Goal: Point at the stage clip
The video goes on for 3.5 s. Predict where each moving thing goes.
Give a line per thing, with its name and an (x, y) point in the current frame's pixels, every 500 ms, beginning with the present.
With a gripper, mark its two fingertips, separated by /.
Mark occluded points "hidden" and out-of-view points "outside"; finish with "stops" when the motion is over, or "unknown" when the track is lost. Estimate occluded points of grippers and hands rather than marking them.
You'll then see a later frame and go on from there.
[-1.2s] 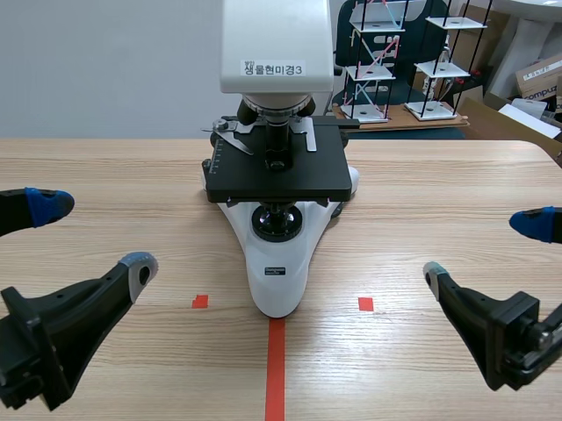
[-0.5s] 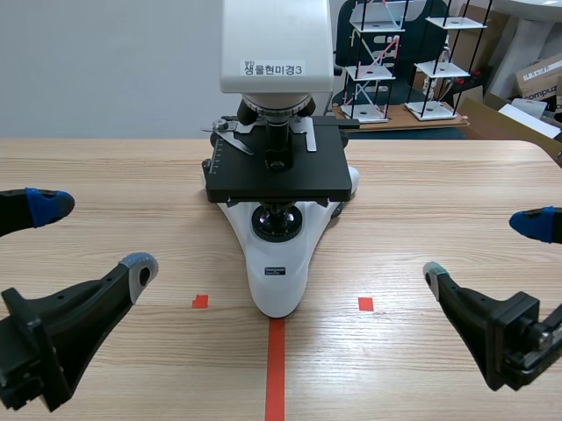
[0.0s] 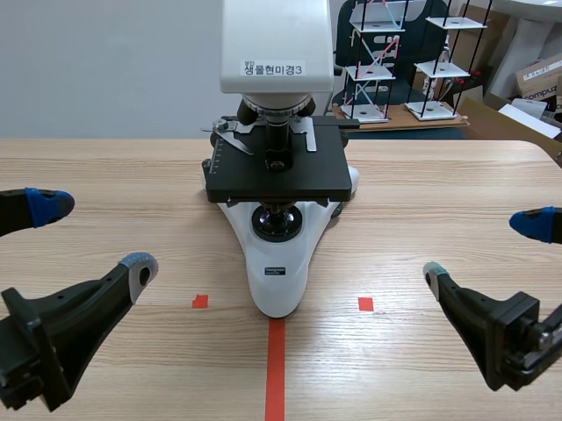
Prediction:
robot's left gripper: (68, 207)/(139, 253) (101, 211)/(111, 217) (146, 174)/(146, 174) (196, 131)/(196, 131) (201, 130)/(201, 130) stops

